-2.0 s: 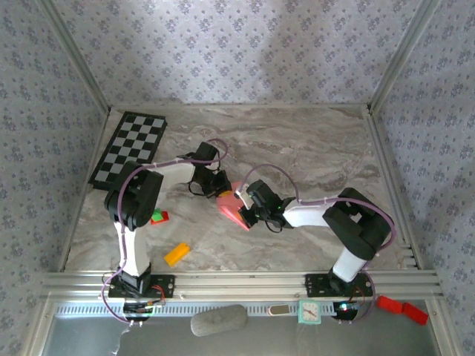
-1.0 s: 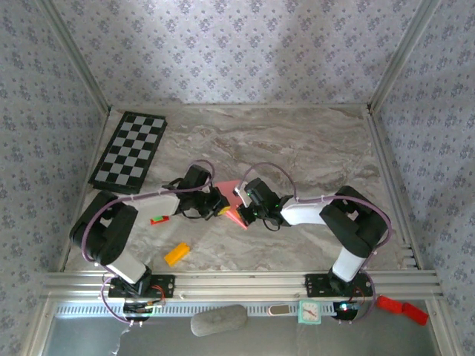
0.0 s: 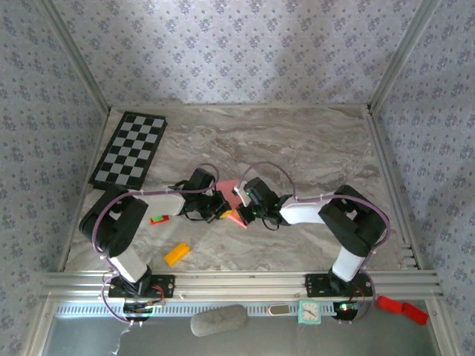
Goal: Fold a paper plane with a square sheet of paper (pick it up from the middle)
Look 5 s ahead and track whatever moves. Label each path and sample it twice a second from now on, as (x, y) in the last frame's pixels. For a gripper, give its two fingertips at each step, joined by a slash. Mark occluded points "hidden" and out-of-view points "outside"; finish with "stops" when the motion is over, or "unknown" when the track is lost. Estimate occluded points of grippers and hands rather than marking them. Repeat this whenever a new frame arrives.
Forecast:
robot's right gripper: (239, 209)/(239, 209) (239, 209)/(240, 208) (240, 208)/(240, 208) (240, 206)/(243, 205) (243, 204)/(247, 203) (239, 215)/(243, 215) (244, 194)/(248, 194) stops

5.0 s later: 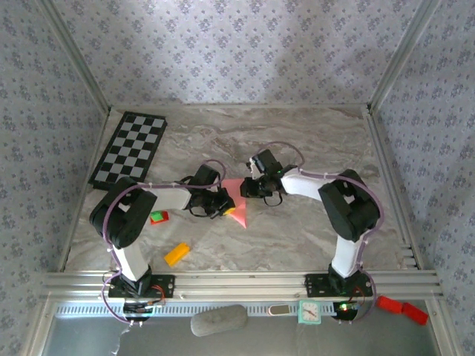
robot's right gripper: (243, 193)/(246, 193) (244, 212)/(245, 212) (236, 219)/(236, 219) stops

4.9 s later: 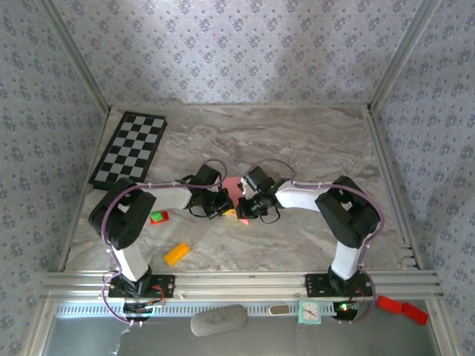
robot's left gripper: (233, 210)/(233, 210) (232, 210)/(232, 210) (232, 210)/(232, 210) (232, 210)/(232, 210) (233, 211)/(233, 211) (234, 212)/(234, 212) (228, 208)/(228, 208) (215, 201)/(216, 201) (206, 191)/(209, 189) (212, 204)/(219, 197) (216, 206)/(223, 199)
robot's right gripper: (238, 216)/(239, 216) (245, 223)/(246, 223) (245, 218)/(245, 218) (240, 217)/(241, 217) (241, 217)/(241, 217) (241, 217)/(241, 217) (241, 216)/(241, 216) (241, 214)/(241, 214) (239, 212)/(240, 212) (235, 204)/(239, 204) (238, 206)/(244, 206)

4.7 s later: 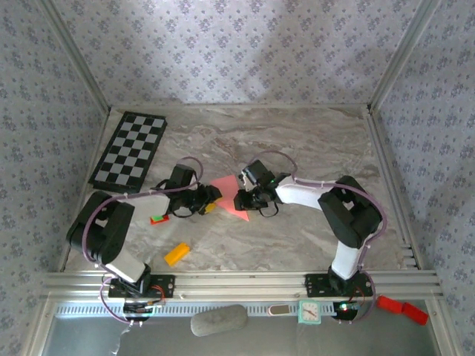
robot's left gripper: (216, 205)/(222, 198) (218, 205)/(223, 199) (221, 202)/(225, 197) (223, 201)/(224, 198) (221, 199)/(221, 199) (222, 192)/(222, 192) (221, 194)/(221, 194) (221, 194)/(221, 194) (207, 191)/(211, 185) (213, 202)/(216, 198) (218, 200)/(222, 195)
robot's right gripper: (237, 206)/(242, 206) (239, 206)/(244, 206) (239, 205)/(245, 205) (240, 205)/(245, 205) (241, 199)/(252, 197) (237, 201)/(248, 195) (231, 207)/(240, 201) (233, 203)/(237, 200) stops

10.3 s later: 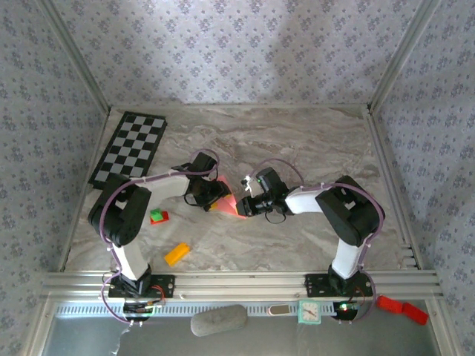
robot's left gripper: (216, 206)/(227, 198) (217, 206)/(227, 198) (216, 205)/(227, 197) (218, 198)/(227, 193) (218, 203)/(228, 197) (218, 203)/(230, 197) (218, 203)/(229, 197) (218, 204)/(230, 197) (218, 204)/(230, 197) (219, 202)/(231, 196) (219, 194)/(232, 188)

